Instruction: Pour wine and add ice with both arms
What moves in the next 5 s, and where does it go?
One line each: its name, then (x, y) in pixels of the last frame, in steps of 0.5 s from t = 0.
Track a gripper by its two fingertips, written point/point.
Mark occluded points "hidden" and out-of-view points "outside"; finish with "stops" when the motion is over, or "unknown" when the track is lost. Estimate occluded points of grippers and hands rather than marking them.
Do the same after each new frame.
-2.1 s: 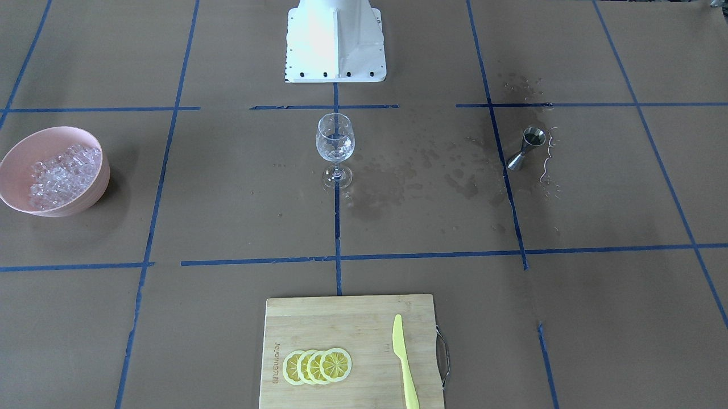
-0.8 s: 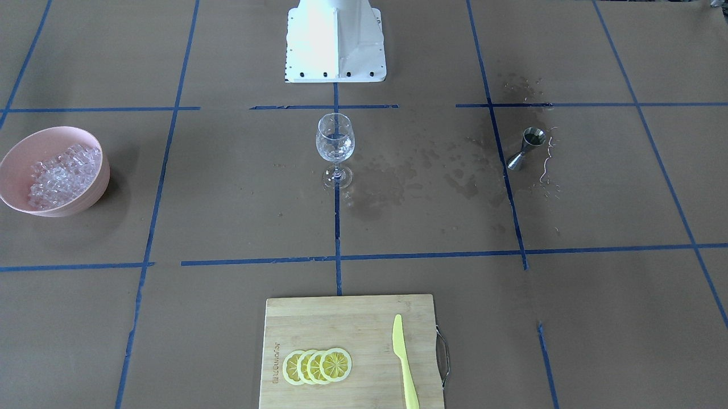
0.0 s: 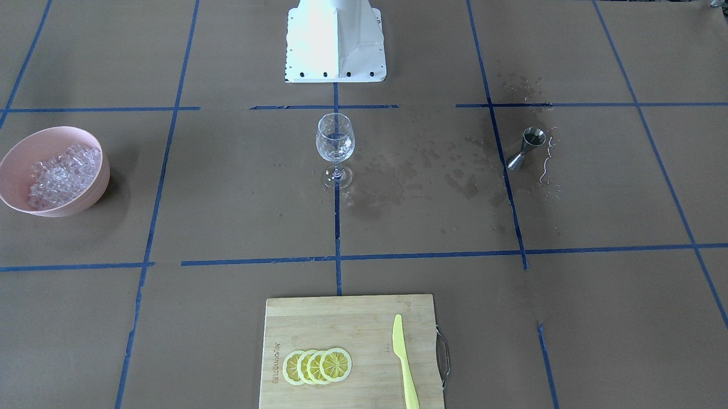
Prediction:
robot's left gripper: outside outside/(688, 123) (652, 154)/(605, 134) (589, 149)/(545, 136) (564, 145)/(523, 136) (552, 146)/(513, 139) (541, 153)/(504, 146) (541, 157)/(506, 150) (536, 160)/(514, 156) stops

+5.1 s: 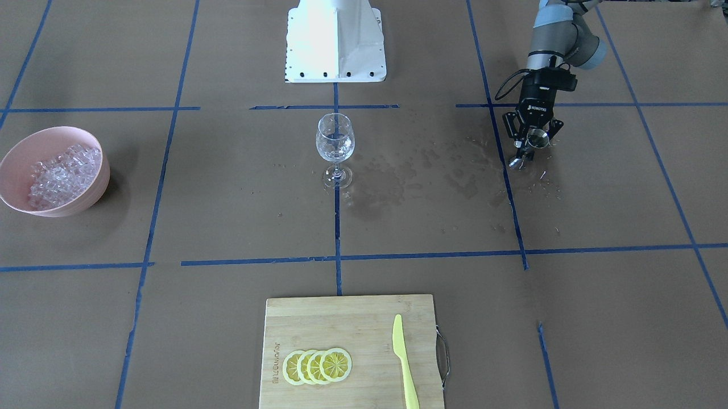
steel jigger: (529, 148) (528, 139) (526, 130) (492, 123) (458, 117) (420, 111) (382, 107) (366, 109) stops
robot's left gripper: (529, 161)/(520, 159) (528, 157)/(519, 155) (525, 145)/(515, 142) (494, 125)/(485, 121) (455, 127)/(449, 121) (419, 132)/(413, 125) (382, 129)/(376, 122) (369, 128)/(364, 121) stops

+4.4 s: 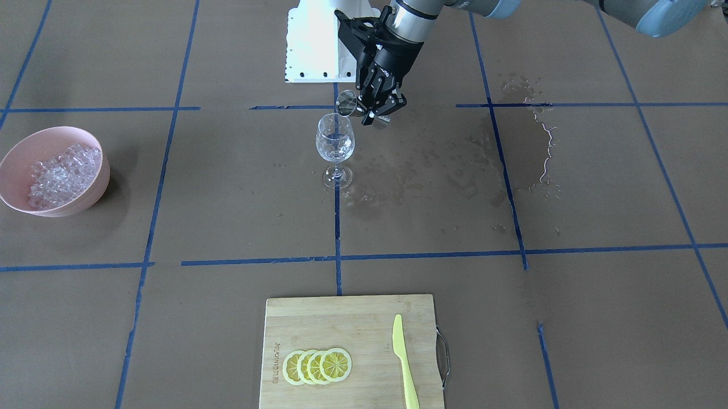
robot's left gripper: (366, 126)/(361, 119) (368, 127)/(363, 120) (368, 125)/(363, 119) (369, 125)/(364, 119) (370, 122)/(365, 116) (371, 119)/(367, 113) (372, 116)/(368, 110) (372, 117)/(367, 111) (377, 115)/(372, 110) stops

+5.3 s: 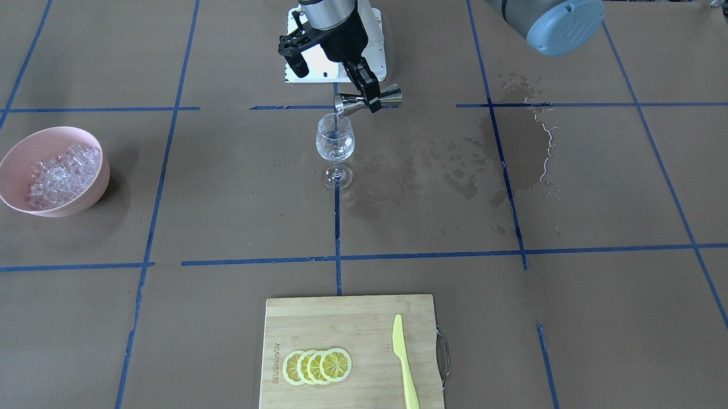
steel jigger: (367, 101) (372, 96) (377, 91) (382, 87) (430, 103) (473, 113) (514, 121) (555, 130) (555, 136) (544, 140) (534, 145)
robot's left gripper: (378, 112)/(374, 107) (372, 108)/(368, 103) (371, 104)/(367, 98) (393, 101)/(388, 96) (441, 120)/(435, 115) (467, 126)/(459, 122) (505, 129)/(495, 124) (557, 148)/(546, 144) (558, 155)/(548, 152) (542, 155)/(533, 153) (533, 160)/(524, 158)

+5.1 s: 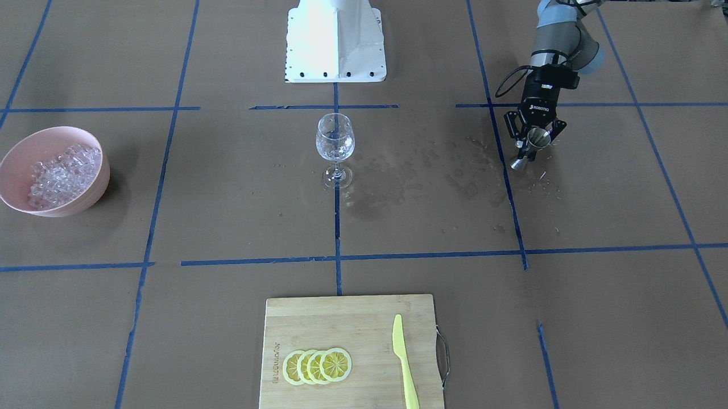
robot's left gripper: (531, 161)/(522, 160) (528, 162)/(519, 161) (527, 163)/(518, 161) (527, 163)/(517, 161) (537, 161)/(510, 156) (556, 154)/(517, 147) (557, 143)/(517, 135) (558, 131)/(514, 120) (590, 151)/(539, 140) (656, 189)/(601, 177) outside/(687, 184)

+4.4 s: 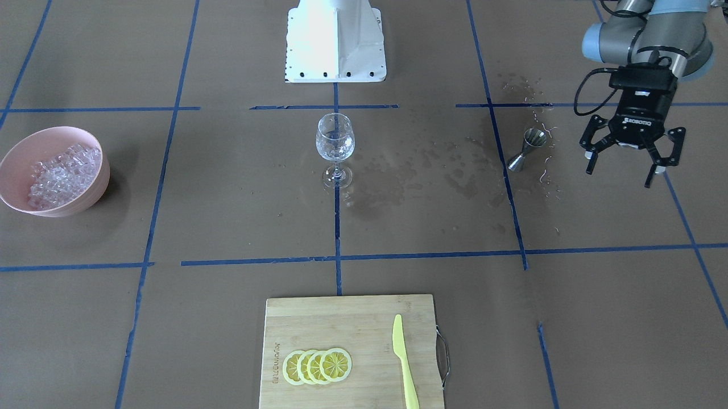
robot's left gripper: (643, 185)/(589, 173) outside/(677, 186) outside outside outside outside stops
robot's right gripper: outside outside outside outside outside outside (48, 164)/(1, 169) (71, 165)/(26, 171) (73, 168)/(42, 173) (77, 171)/(50, 175) (76, 175)/(52, 178)

